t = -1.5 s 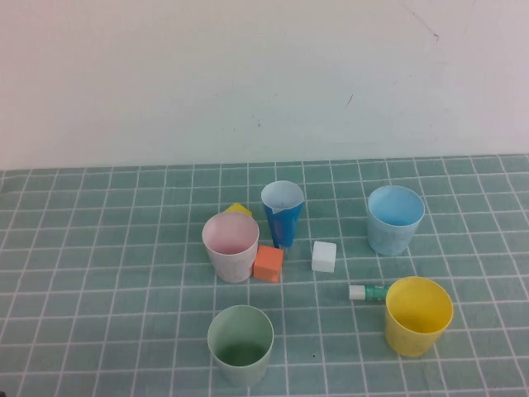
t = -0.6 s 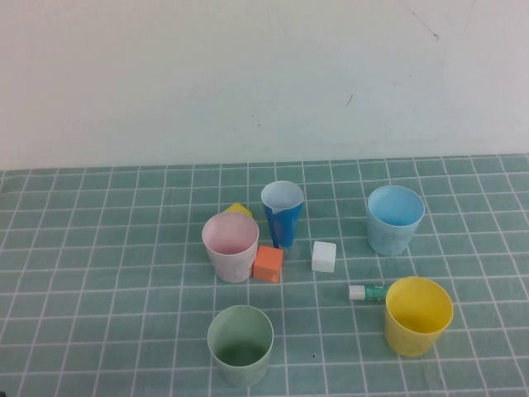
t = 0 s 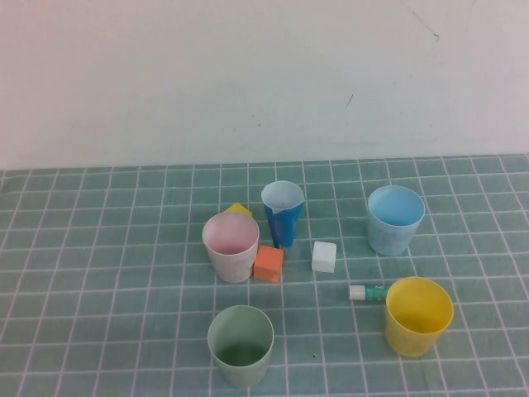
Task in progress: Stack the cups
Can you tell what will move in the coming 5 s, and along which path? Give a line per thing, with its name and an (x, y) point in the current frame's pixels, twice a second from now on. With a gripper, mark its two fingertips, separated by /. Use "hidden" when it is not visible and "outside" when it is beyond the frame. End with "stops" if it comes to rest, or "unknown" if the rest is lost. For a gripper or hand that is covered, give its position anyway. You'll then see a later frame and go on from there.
green cup: (241, 345) (241, 345) (241, 345) (241, 345) (241, 345) (241, 345) (241, 344) (233, 247) (226, 217) (225, 233) (227, 241)
robot's left gripper: outside outside outside (73, 294)/(74, 294) (193, 332)/(194, 333) (202, 302)/(242, 324) (225, 323)/(228, 325) (236, 207)/(237, 208) (198, 197)/(199, 198) (208, 205)/(210, 206) (196, 178)/(205, 183)

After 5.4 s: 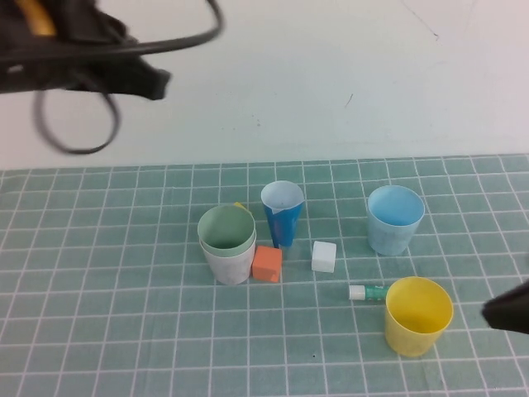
yellow cup: (417, 316) (417, 316) (417, 316) (411, 219) (405, 172) (399, 210) (395, 217) (365, 76) (243, 188) (241, 216) (224, 225)
light blue cup: (395, 219) (395, 219) (395, 219) (395, 219) (395, 220) (396, 221) (393, 226) (351, 88) (236, 203) (236, 227) (226, 234)
robot's left gripper: (128, 50)/(129, 50) (53, 278)/(53, 278) (37, 320)/(38, 320) (38, 322)/(38, 322) (38, 313)/(38, 314) (37, 313)/(37, 313) (44, 318)/(44, 318) (44, 310)/(44, 310) stops
robot's right gripper: (491, 316)/(491, 316) (451, 288)/(452, 285) (425, 305)/(438, 282) (432, 245)/(433, 244) (414, 157)/(415, 156) (403, 184)/(413, 172) (400, 217)/(405, 212) (362, 73)/(364, 72) (245, 176)/(246, 174) (246, 203)/(246, 201) (238, 193)/(244, 180)

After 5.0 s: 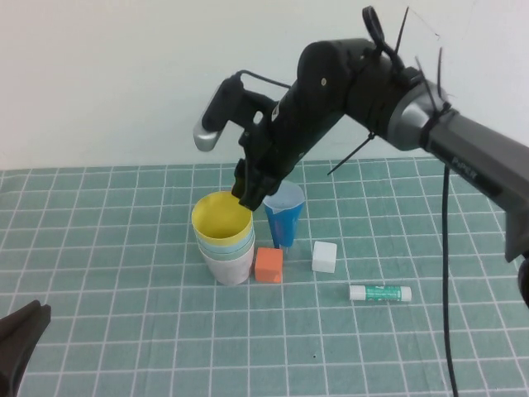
robot's left gripper: (44, 311)/(44, 311) (44, 315)/(44, 315) (44, 309)/(44, 309) (46, 313)/(46, 313) (49, 322)/(49, 322) (50, 322)/(50, 322) (2, 358)/(2, 358) outside stops
robot's right gripper: (238, 193)/(244, 180) outside outside outside outside outside outside outside outside outside outside

